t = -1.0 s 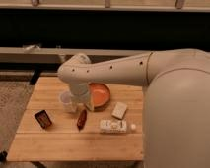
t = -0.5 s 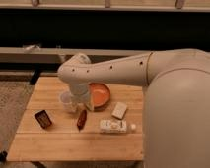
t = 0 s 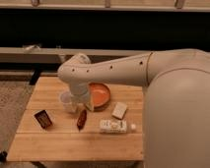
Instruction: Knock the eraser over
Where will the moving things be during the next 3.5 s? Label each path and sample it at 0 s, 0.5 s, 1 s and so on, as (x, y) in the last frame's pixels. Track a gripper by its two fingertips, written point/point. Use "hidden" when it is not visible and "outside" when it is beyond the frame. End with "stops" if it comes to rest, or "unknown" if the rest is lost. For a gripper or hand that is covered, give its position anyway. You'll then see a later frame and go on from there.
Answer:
robot's right gripper: (73, 111)/(94, 109) (73, 111)/(94, 109) (73, 111)/(94, 109) (73, 111)/(94, 109) (68, 119)/(88, 114) (51, 134)/(72, 126) (44, 134)/(64, 124) (37, 130)/(57, 120)

